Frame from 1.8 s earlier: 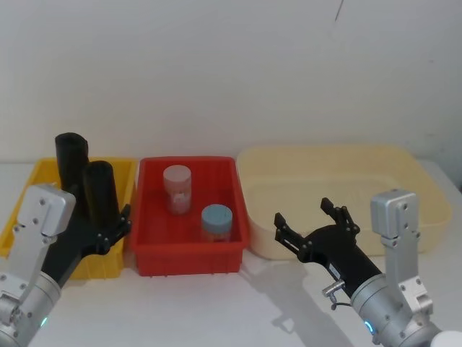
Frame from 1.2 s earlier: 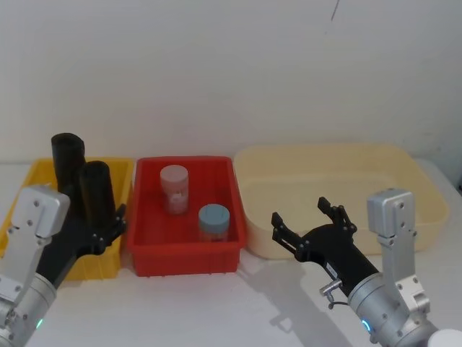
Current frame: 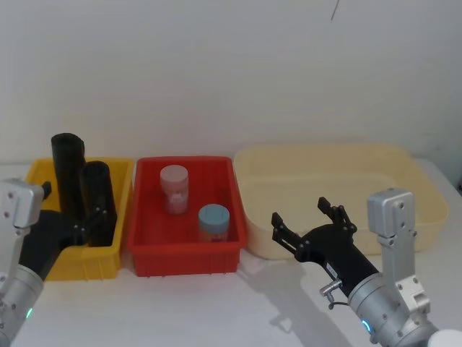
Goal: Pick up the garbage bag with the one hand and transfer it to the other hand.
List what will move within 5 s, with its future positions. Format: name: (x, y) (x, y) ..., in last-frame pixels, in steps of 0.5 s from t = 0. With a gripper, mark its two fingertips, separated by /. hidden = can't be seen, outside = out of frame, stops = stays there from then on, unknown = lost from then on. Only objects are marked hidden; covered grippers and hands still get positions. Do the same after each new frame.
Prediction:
black garbage bag roll: (100, 205) (100, 205) (100, 205) (98, 198) (100, 180) (121, 146) (171, 127) (234, 133) (261, 144) (273, 149) (275, 150)
robot's left gripper: (55, 182)/(106, 197) (67, 172)/(116, 187) (78, 165)/(122, 178) (85, 160)/(111, 166) (86, 135)/(107, 140) (109, 91)/(128, 98) (170, 67)/(187, 76) (236, 79)/(251, 88) (265, 90)/(279, 99) (276, 94)/(291, 103) (279, 95)/(294, 104)
robot's right gripper: (274, 213)/(319, 197) (274, 213)/(319, 197) (274, 213)/(319, 197) (274, 213)/(319, 197) (274, 213)/(319, 197) (274, 213)/(319, 197) (274, 213)/(319, 197) (274, 213)/(319, 197) (274, 213)/(319, 197) (271, 211)/(316, 194) (253, 198)/(299, 180)

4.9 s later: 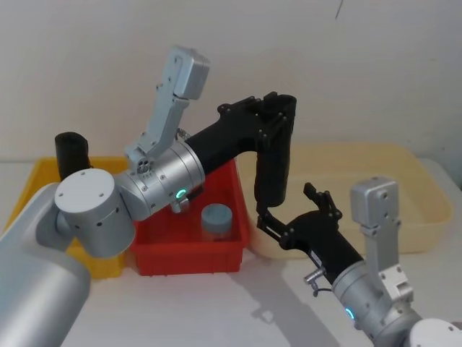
black garbage bag roll: (275, 150) (274, 150) (273, 150) (273, 150) (273, 149) (272, 149) (306, 140) (341, 131) (361, 152) (368, 183) (370, 184)
robot's left gripper: (279, 95)/(294, 104) (280, 95)/(295, 105) (281, 95)/(295, 104) (281, 95)/(295, 104) (280, 95)/(296, 105) (273, 89)/(305, 110) (268, 88)/(309, 113) stops
robot's right gripper: (257, 200)/(303, 183) (245, 189)/(290, 171) (240, 174)/(285, 159) (247, 165)/(274, 156) (248, 163)/(272, 155) (249, 162)/(273, 155) (269, 152)/(293, 146) (318, 141)/(341, 137) (341, 138)/(374, 132) (336, 123)/(382, 111) (323, 116)/(369, 101)

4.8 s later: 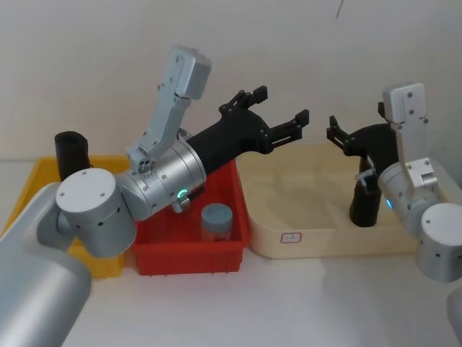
robot's left gripper: (268, 88)/(308, 113) (247, 80)/(289, 105) (186, 67)/(234, 92) (121, 71)/(175, 92) (99, 77)/(155, 96) (92, 79)/(148, 97) stops
robot's right gripper: (330, 115)/(376, 101) (305, 133)/(349, 117) (265, 165)/(307, 146) (223, 196)/(263, 172) (195, 219)/(235, 192) (194, 224)/(232, 199) (200, 225)/(238, 202) (196, 229)/(234, 205) (192, 228)/(230, 204) (190, 223)/(228, 201) (193, 217)/(227, 198)

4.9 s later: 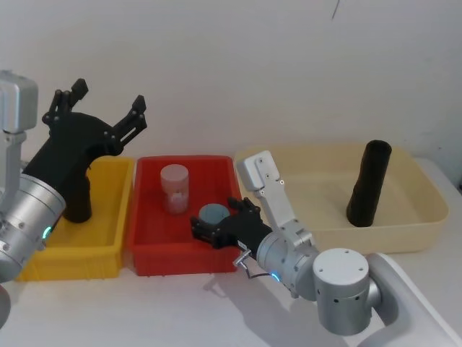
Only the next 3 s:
small jar with blue lid: (215, 223) (217, 222) (232, 188) (247, 154) (267, 157) (289, 184) (302, 200)
robot's right gripper: (192, 217)/(227, 197) (199, 216)/(224, 201) (201, 198)/(227, 184) (219, 140)/(247, 129) (256, 123)/(285, 114) (267, 158)/(296, 145) (272, 173)/(312, 156)

